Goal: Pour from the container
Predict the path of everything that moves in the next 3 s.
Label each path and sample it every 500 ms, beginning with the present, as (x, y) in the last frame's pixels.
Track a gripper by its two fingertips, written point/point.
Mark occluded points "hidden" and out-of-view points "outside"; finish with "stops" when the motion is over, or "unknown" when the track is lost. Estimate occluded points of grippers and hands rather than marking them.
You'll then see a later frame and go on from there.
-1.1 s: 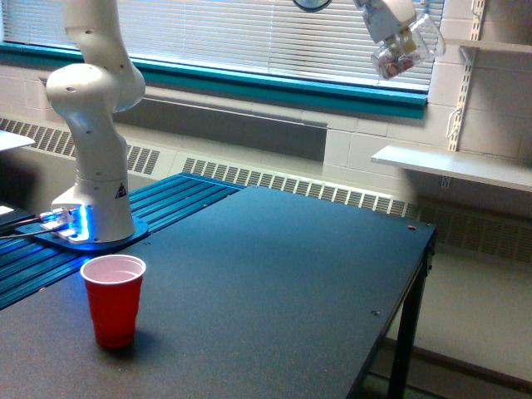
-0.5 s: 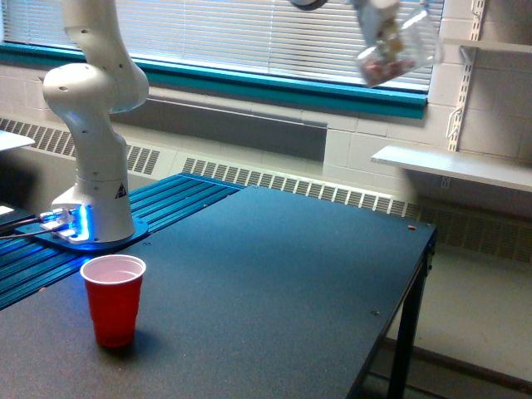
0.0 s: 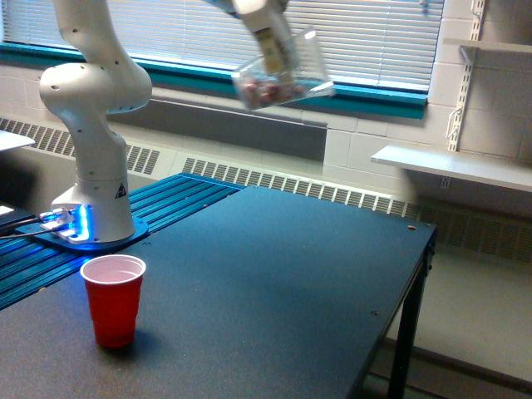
clear plastic cup: (283, 74) (208, 111) (160, 136) (112, 160) (96, 179) (77, 192) (76, 200)
red and white beads: (268, 92) (185, 126) (142, 147) (100, 168) (86, 185) (68, 195) (73, 209)
white robot gripper: (276, 72)/(287, 81) (194, 109)/(215, 114) (141, 134)/(170, 136) (87, 160)/(125, 159) (67, 180)/(108, 176) (47, 193)/(91, 185) (47, 201)/(90, 192)

